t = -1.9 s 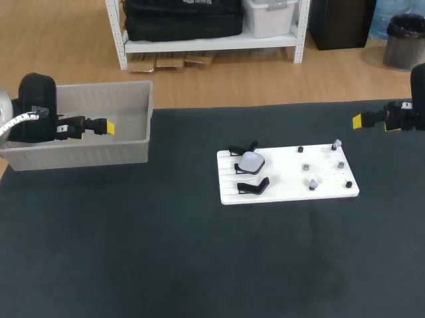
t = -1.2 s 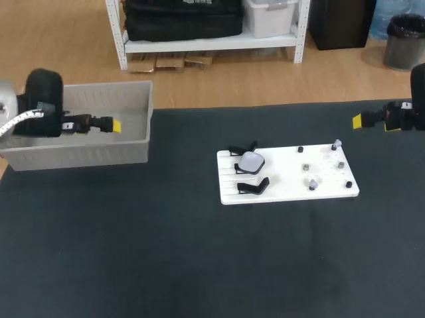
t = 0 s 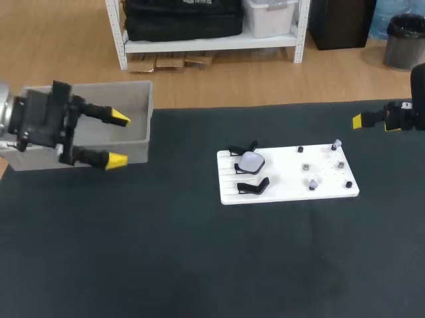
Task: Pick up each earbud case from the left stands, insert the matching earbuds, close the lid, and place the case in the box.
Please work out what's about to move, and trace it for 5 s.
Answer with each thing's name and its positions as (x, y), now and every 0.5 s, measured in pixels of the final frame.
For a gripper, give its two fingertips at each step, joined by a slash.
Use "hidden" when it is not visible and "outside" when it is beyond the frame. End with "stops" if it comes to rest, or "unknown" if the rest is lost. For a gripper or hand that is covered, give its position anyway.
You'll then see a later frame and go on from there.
robot's left gripper: (129, 124)/(127, 158) (185, 137)/(182, 172) (222, 146)/(225, 177) (221, 149)/(225, 177) (227, 146)/(232, 173) (227, 141)/(235, 167) (231, 143)/(237, 169) (241, 152)/(246, 172) (246, 158)/(250, 172) (249, 162)/(251, 169) (250, 162)/(251, 168)

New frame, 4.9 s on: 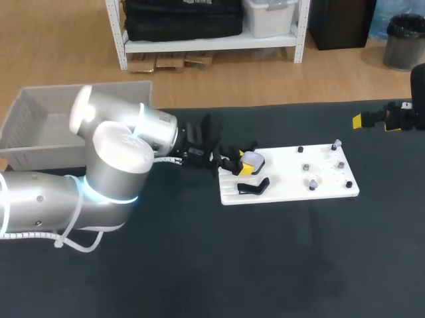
lavender earbud case: (251, 162) (253, 144) (260, 131) (273, 128) (274, 130) (273, 130) (269, 124) (265, 118) (262, 115) stops
robot's left gripper: (250, 163)/(251, 169) (248, 146)/(249, 153) (261, 126)/(262, 134) (273, 128)/(274, 136) (276, 132)/(277, 140) (273, 133)/(274, 141) (268, 124)/(269, 132) (264, 118)/(266, 125) stops
robot's right gripper: (356, 126)/(385, 128) (355, 126)/(385, 128) (306, 138)/(335, 133) (285, 141)/(313, 136) (285, 136)/(313, 131) (303, 131)/(333, 123) (328, 139)/(360, 125) (327, 141)/(361, 127) (328, 148)/(359, 135) (331, 150)/(349, 142) (332, 151)/(347, 146)

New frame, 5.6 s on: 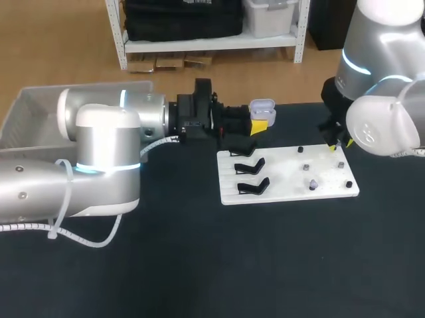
lavender earbud: (337, 144) hidden hidden hidden hidden (317, 107) (296, 106) (274, 105) (265, 107) (264, 109) (264, 111)
robot's right gripper: (333, 150)/(345, 146) (336, 150)/(342, 148) (340, 138)/(346, 136) (339, 119)/(346, 117) (337, 112)/(344, 109) (314, 112)/(323, 111) (306, 112)/(313, 114) (274, 109)/(281, 111) (263, 113)/(271, 115) stops

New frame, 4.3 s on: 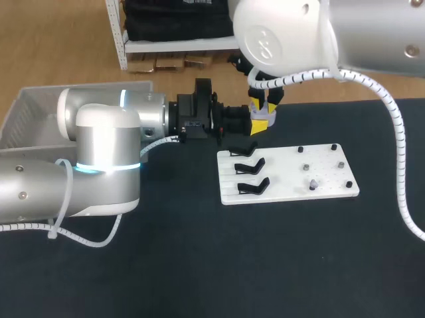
robot's right gripper: (265, 110)/(272, 113) (265, 111)/(272, 113) (265, 115)/(272, 117) (266, 114)/(273, 116) (266, 114)/(273, 116) (265, 114)/(272, 116) (263, 110)/(276, 114) (261, 105)/(300, 114) (282, 117)/(330, 132) (285, 120)/(332, 137) (299, 162)/(341, 180)

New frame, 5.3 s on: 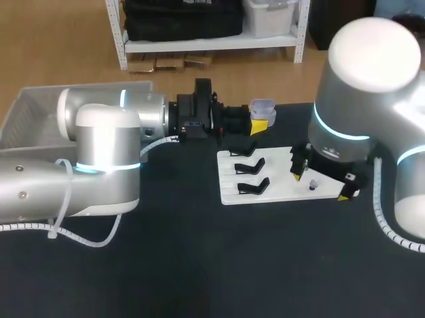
lavender earbud: (313, 184) (313, 184) (313, 184) (313, 184) (313, 184) (313, 184) (313, 184) (313, 178) (299, 143) (285, 112) (266, 105)
robot's right gripper: (302, 181)/(340, 198) (303, 183)/(321, 191) (304, 187)/(322, 195) (305, 186)/(320, 192) (309, 187)/(322, 192) (310, 188)/(320, 192) (311, 189)/(318, 191) (309, 183)/(316, 185) (294, 150)/(302, 150) (282, 114)/(289, 113) (260, 107)/(268, 105)

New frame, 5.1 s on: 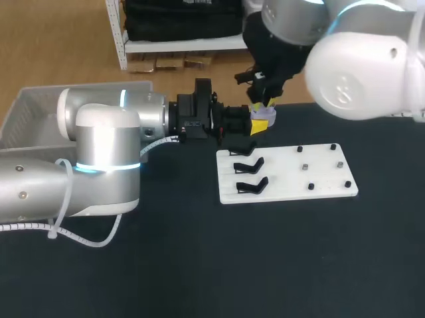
robot's left gripper: (264, 117)/(266, 124) (264, 117)/(266, 124) (264, 117)/(266, 124) (264, 117)/(266, 124) (264, 117)/(266, 124) (264, 117)/(266, 124) (264, 117)/(266, 124) (264, 117)/(266, 124) (264, 117)/(266, 124) (264, 117)/(266, 124) (242, 98)/(244, 105)
robot's right gripper: (258, 108)/(265, 106) (256, 111)/(263, 108) (256, 112)/(263, 110) (257, 116)/(264, 114) (254, 114)/(264, 111) (253, 113)/(265, 109) (257, 78)/(271, 76) (265, 91)/(279, 90) (264, 102)/(279, 101) (264, 102)/(280, 102) (272, 89)/(312, 94)

